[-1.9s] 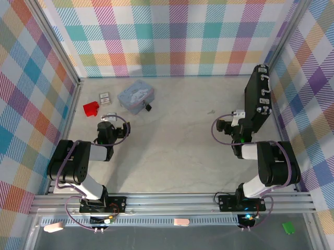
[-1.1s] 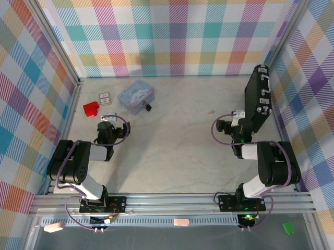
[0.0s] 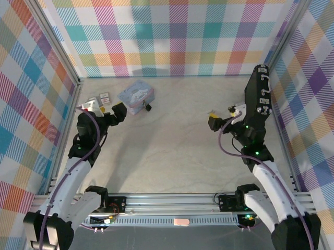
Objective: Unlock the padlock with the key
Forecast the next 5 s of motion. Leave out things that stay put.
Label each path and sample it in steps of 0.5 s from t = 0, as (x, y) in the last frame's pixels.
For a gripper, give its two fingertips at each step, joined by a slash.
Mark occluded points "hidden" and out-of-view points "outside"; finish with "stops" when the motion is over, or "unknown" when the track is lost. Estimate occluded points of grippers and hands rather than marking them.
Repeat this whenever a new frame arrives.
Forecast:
small silver key: (211, 112) (211, 112) hidden (211, 112) hidden (211, 112) (211, 112) (203, 119) (194, 126) (185, 131) (177, 133)
robot's left gripper: (105, 108)/(122, 104) (99, 132)/(115, 122) (123, 138)/(141, 138) (122, 137)/(141, 137) (123, 137)/(142, 137) (124, 137)/(142, 138) (124, 137)/(143, 138) (125, 137)/(144, 138) (140, 137)/(155, 134) (166, 142)/(172, 132) (177, 142)/(178, 130)
robot's right gripper: (211, 114)/(228, 109) (217, 118)/(233, 119) (211, 116)/(227, 120) (208, 109)/(219, 111) (209, 112)/(216, 113) (210, 111)/(215, 112) (212, 112)/(214, 112) (209, 115)/(209, 115) (196, 124)/(196, 124) (184, 131)/(185, 131) (178, 133)/(178, 133)

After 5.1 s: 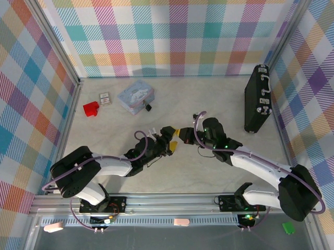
small silver key: (174, 133) (171, 139) (171, 139) (171, 140) (168, 138) (167, 141) (167, 141) (167, 140) (167, 139) (167, 138) (173, 132)
robot's left gripper: (177, 141)/(177, 130) (175, 137)/(175, 126) (169, 136)/(171, 128) (166, 137)/(169, 127) (168, 140)/(171, 128) (166, 140)/(169, 129) (166, 139)/(168, 130) (164, 136)/(166, 131) (164, 135)/(165, 132) (163, 133)/(163, 133) (164, 121)/(164, 121)
robot's right gripper: (177, 133)/(177, 133) (171, 139)/(171, 139) (173, 139)/(173, 139) (173, 139)/(173, 139) (168, 137)/(168, 137) (168, 140)/(168, 140) (168, 141)/(168, 141) (169, 143)/(169, 143) (169, 142)/(169, 142) (168, 142)/(172, 140) (175, 133)/(181, 132)

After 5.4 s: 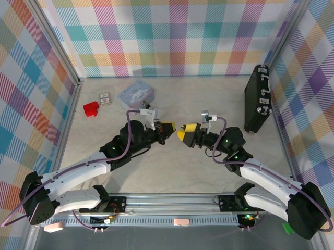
small silver key: (177, 129) (179, 129) (180, 130) (180, 130) (179, 131) (180, 128) (190, 131) (201, 140) (203, 147) stops
robot's left gripper: (174, 123)/(174, 123) (179, 123)/(179, 123) (180, 122)/(180, 122) (182, 122)/(182, 122) (178, 124)/(178, 124) (163, 120)/(172, 120) (138, 120)/(152, 117) (139, 118)/(151, 113) (142, 113)/(152, 107) (144, 107)/(150, 103) (146, 105)/(147, 104)
robot's right gripper: (179, 132)/(182, 126) (181, 134)/(181, 130) (180, 133)/(180, 130) (180, 132)/(180, 131) (180, 132)/(180, 132) (180, 126)/(180, 126) (195, 135)/(196, 135) (204, 144)/(204, 144) (206, 150)/(206, 150) (203, 151)/(203, 151) (203, 151)/(203, 151)

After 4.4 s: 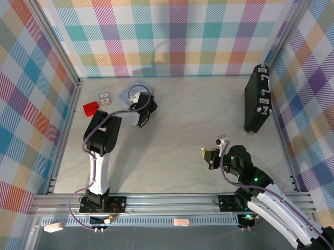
small silver key: (202, 148) (201, 148) (200, 148) (196, 148) (192, 148) (190, 148) (190, 147) (189, 147) (187, 146) (185, 139) (186, 141)
light blue tin box: (136, 97) (136, 96) (137, 97) (153, 112) (163, 123) (169, 131) (171, 133) (171, 133) (171, 133) (171, 134) (174, 133)
robot's left gripper: (143, 109)/(151, 103) (145, 106)/(148, 104) (148, 107)/(149, 106) (159, 125)/(160, 124) (170, 145)/(171, 145) (172, 150)/(175, 150) (168, 152)/(172, 152) (171, 149)/(174, 150) stops
robot's right gripper: (203, 151)/(203, 151) (203, 151)/(203, 151) (202, 152)/(203, 152) (198, 152)/(199, 152) (194, 152)/(194, 152) (192, 150)/(192, 150) (192, 150)/(192, 150) (192, 150)/(192, 150) (188, 150)/(188, 150) (185, 141)/(185, 141) (187, 140)/(187, 140)

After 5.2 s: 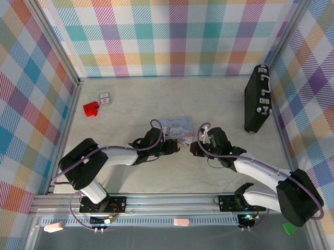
small silver key: (187, 145) (186, 154) (184, 155) (184, 152) (182, 150) (181, 148) (180, 146) (180, 146) stops
small black padlock: (178, 148) (180, 149) (178, 147) (178, 146) (176, 144) (175, 142) stops
light blue tin box: (175, 132) (178, 131) (178, 130) (177, 128) (174, 127) (172, 126) (170, 124) stops
robot's left gripper: (177, 146)/(178, 146) (179, 147)/(180, 147) (178, 145)/(179, 145) (178, 144)/(178, 144) (175, 141)/(176, 141) (174, 140)/(175, 139) stops
robot's right gripper: (189, 147)/(189, 147) (188, 157)/(188, 157) (186, 158)/(187, 158) (186, 153)/(186, 154) (184, 151)/(184, 151) (184, 150)/(184, 150) (182, 149)/(182, 149) (182, 148)/(182, 148) stops

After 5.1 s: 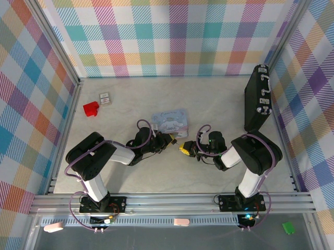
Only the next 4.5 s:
robot's right gripper: (180, 147)/(180, 147) (179, 146)/(179, 147) (179, 146)/(179, 146) (178, 144)/(178, 144) (178, 143)/(178, 143) (177, 144)/(177, 144) (172, 145)/(172, 145) (176, 144)/(176, 144) stops

